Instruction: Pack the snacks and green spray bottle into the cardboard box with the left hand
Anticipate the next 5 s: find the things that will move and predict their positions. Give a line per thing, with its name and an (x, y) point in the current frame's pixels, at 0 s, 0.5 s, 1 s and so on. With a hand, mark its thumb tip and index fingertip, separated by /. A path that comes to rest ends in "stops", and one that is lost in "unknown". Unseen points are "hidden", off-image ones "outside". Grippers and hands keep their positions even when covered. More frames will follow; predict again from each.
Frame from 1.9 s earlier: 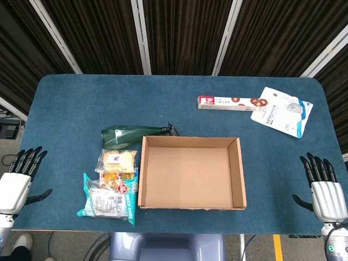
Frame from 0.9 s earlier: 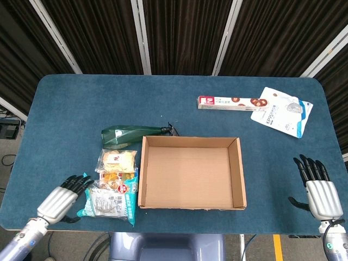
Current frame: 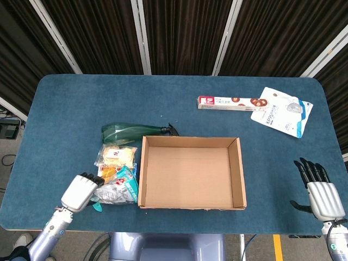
teal and white snack bag: (115, 190) (103, 190) (173, 184) (197, 180) stops
green spray bottle: (135, 133) (135, 133) (135, 133) (135, 133) (135, 133) (135, 133) (135, 133) (137, 128) (138, 118) (165, 147) (184, 170)
left robot hand: (97, 202)/(104, 182) (80, 206)/(84, 183) (148, 194)/(155, 173) (173, 197)/(186, 158) (117, 167)/(121, 128) (99, 152)/(100, 116) (113, 151)/(116, 117) (120, 146)/(121, 118) (115, 142)/(116, 110) (144, 165)/(150, 128) (156, 182)/(167, 143)

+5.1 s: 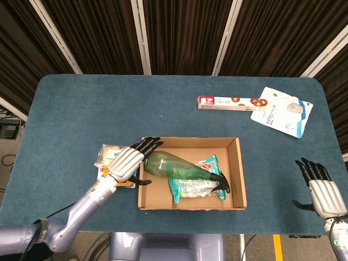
green spray bottle: (184, 169) (184, 167) (184, 167) (184, 167) (184, 167) (184, 167) (184, 167) (184, 167) (185, 162) (185, 156) (184, 155)
clear bag of pale snacks: (116, 157) (116, 157) (116, 157) (116, 157) (117, 157) (121, 156) (105, 142) (154, 155) (173, 181) (165, 190) (165, 191)
left robot hand: (151, 182)/(163, 142) (115, 185)/(124, 144) (106, 181)/(113, 144) (114, 174)/(120, 143) (117, 170)/(123, 144) (124, 163)/(124, 153) (106, 151)/(104, 138) (151, 167)/(156, 145) (168, 189)/(181, 150) (135, 188)/(146, 145) (112, 194)/(120, 155)
right robot hand: (293, 201)/(296, 161) (289, 203)/(290, 163) (287, 202)/(288, 163) (289, 201)/(291, 161) (290, 201)/(291, 162) (290, 201)/(292, 161) (289, 203)/(290, 163) (289, 203)/(291, 162) (294, 203)/(297, 162) (290, 205)/(291, 164) (287, 205)/(288, 164)

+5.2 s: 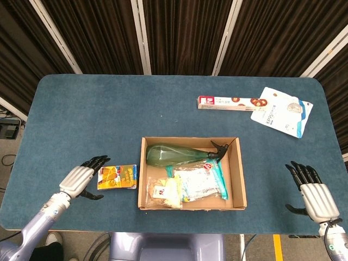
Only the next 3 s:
orange snack packet: (117, 177) (117, 177) (117, 179) (114, 179) (107, 173) (142, 169) (180, 177)
left robot hand: (103, 196)/(110, 159) (110, 195)/(117, 158) (117, 193)/(125, 163) (115, 192)/(123, 167) (109, 187)/(114, 159) (144, 183)/(149, 153) (172, 191)/(182, 154)
right robot hand: (286, 205)/(286, 165) (288, 204)/(288, 164) (288, 204)/(290, 164) (289, 204)/(290, 164) (288, 205)/(289, 165) (289, 205)/(290, 164) (291, 205)/(293, 164)

